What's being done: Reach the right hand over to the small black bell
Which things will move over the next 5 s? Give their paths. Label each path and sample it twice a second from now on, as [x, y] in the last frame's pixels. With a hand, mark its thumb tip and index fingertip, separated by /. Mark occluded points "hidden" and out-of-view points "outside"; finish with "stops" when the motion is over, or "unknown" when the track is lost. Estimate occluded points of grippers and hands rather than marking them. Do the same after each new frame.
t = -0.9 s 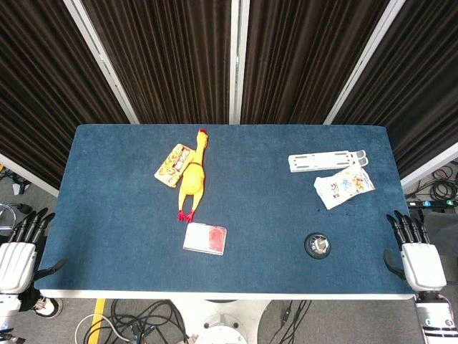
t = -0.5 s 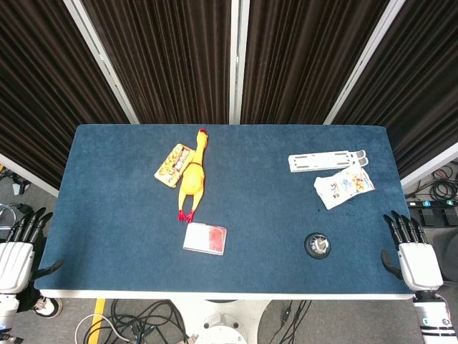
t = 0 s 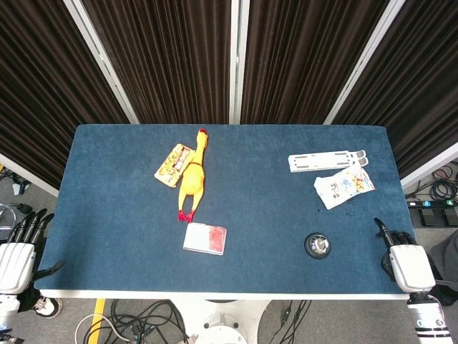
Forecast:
right robot hand: [385, 256]/[375, 219] [357, 267]/[343, 233] [344, 274]/[326, 241] [342, 275]/[324, 242] [340, 274]/[322, 240] [339, 274]/[321, 241] [339, 272]/[321, 239] [339, 273]/[321, 239] [341, 274]/[323, 241] [345, 267]/[328, 233] [391, 233]/[384, 206]

